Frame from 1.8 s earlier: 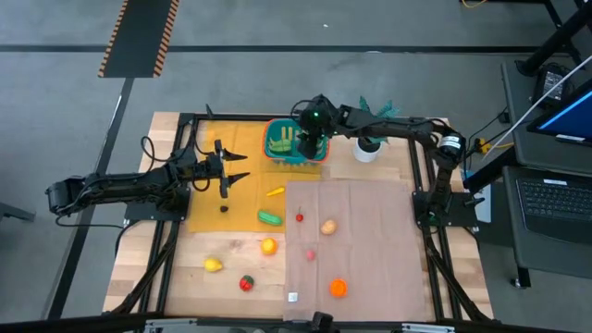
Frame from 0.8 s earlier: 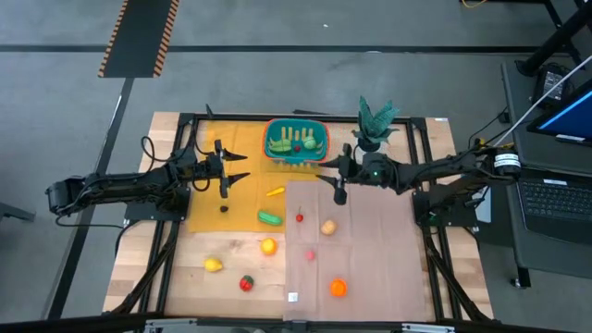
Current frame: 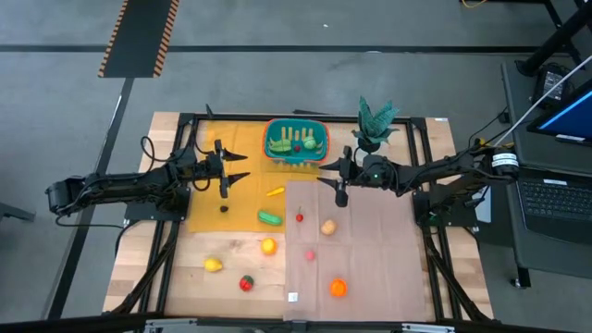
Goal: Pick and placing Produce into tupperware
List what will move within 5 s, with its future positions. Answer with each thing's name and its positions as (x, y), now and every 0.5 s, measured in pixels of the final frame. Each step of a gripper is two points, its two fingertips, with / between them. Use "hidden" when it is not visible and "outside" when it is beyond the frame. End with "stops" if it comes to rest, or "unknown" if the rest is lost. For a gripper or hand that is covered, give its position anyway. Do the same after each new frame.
robot's left gripper: (248, 158)/(250, 173) (248, 159)/(250, 173) (251, 169)/(251, 184) (235, 181)/(237, 194) (222, 202)/(225, 215) (220, 204)/(223, 217) (222, 200)/(225, 214) (223, 203)/(226, 217) (223, 205)/(226, 218) (223, 204)/(226, 215) (223, 206)/(225, 213)

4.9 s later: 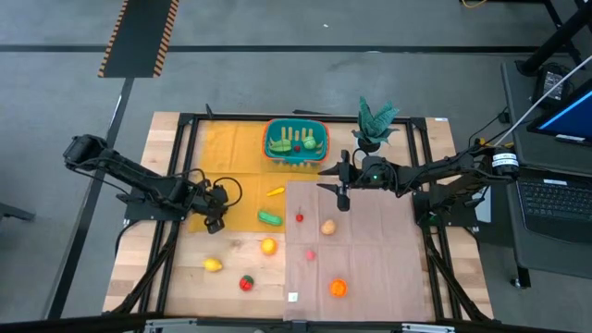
small dark berry: (225, 208) (225, 207) (226, 207) (230, 205) (247, 199) (252, 194) (257, 183) (262, 169) (275, 152) (283, 142) (288, 139)
robot's left gripper: (223, 205)/(225, 213) (224, 207)/(225, 211) (225, 208)/(226, 211) (227, 205)/(228, 208) (247, 197)/(247, 201) (253, 193)/(253, 197) (253, 183)/(253, 187) (256, 166)/(257, 169) (276, 149)/(278, 153) (286, 140)/(287, 144) (290, 138)/(290, 141)

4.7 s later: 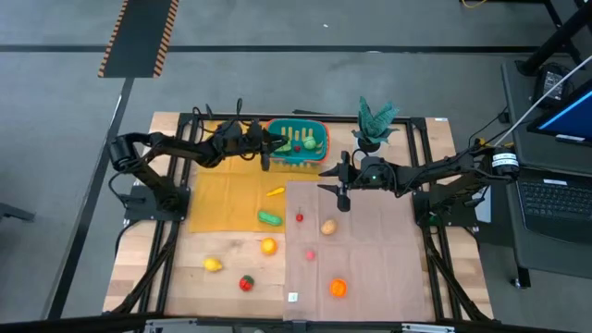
small dark berry: (286, 140) (290, 139) (293, 139) (296, 147) (295, 153) stops
robot's left gripper: (286, 138)/(287, 142) (289, 137)/(290, 141) (292, 136)/(292, 140) (294, 144)/(294, 148) (293, 142)/(293, 148) (293, 136)/(293, 145) (272, 141)/(271, 149) (251, 160)/(251, 166) (247, 171)/(247, 176) (247, 179)/(247, 182) (248, 178)/(248, 179)
robot's right gripper: (318, 186)/(319, 176) (319, 187)/(320, 177) (319, 187)/(320, 177) (319, 187)/(320, 177) (319, 187)/(320, 177) (319, 187)/(320, 177) (319, 189)/(319, 179) (317, 194)/(318, 178) (318, 211)/(315, 193) (323, 230)/(319, 212) (334, 240)/(329, 222)

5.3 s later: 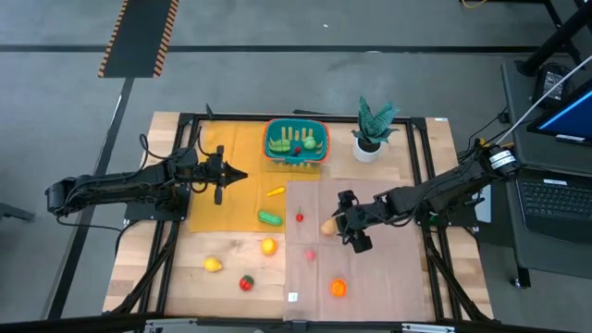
robot's right gripper: (338, 234)/(333, 217) (333, 236)/(327, 219) (331, 238)/(324, 221) (329, 236)/(324, 220) (328, 234)/(324, 222) (327, 234)/(324, 223) (328, 237)/(325, 224) (328, 236)/(325, 224) (325, 234)/(322, 225) (324, 232)/(322, 219) (323, 233)/(321, 218)

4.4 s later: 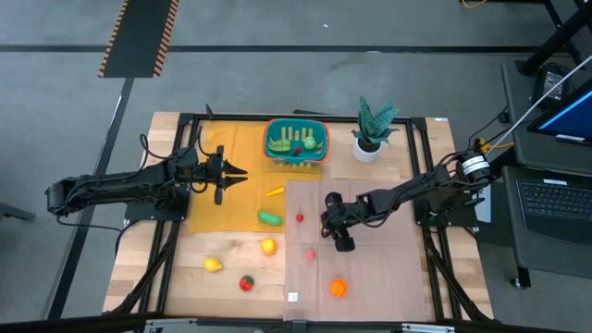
tan toy potato: (328, 227) (328, 227) (328, 227) hidden hidden hidden hidden hidden hidden hidden (327, 195)
robot's right gripper: (324, 233)/(322, 221) (323, 233)/(321, 218) (329, 235)/(326, 221) (331, 237)/(327, 223) (330, 236)/(326, 222) (329, 235)/(326, 221) (329, 234)/(326, 222) (329, 234)/(326, 222) (328, 226)/(326, 214) (328, 205)/(329, 193) (322, 201)/(322, 189)

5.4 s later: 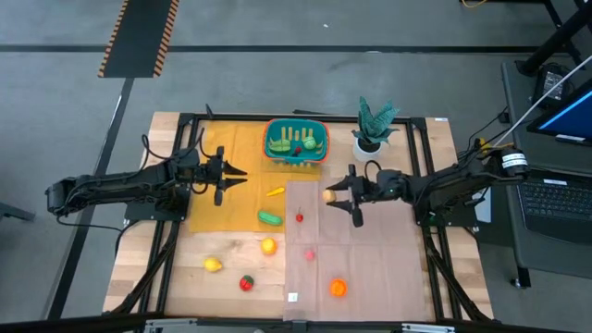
tan toy potato: (329, 195) (328, 181) (318, 168) (313, 153) (308, 140) (309, 139) (310, 138) (307, 143) (305, 148) (305, 152) (307, 153)
robot's left gripper: (247, 175)/(247, 180) (248, 171)/(248, 175) (246, 160)/(247, 163) (246, 161)/(247, 162) (246, 161)/(247, 163) stops
robot's right gripper: (326, 203)/(326, 191) (324, 188)/(326, 176) (313, 173)/(319, 162) (311, 150)/(318, 141) (300, 146)/(306, 136) (305, 147)/(308, 136) (310, 145)/(311, 134) (309, 155)/(308, 144) (306, 156)/(306, 144) (306, 148)/(307, 134) (303, 153)/(305, 137)

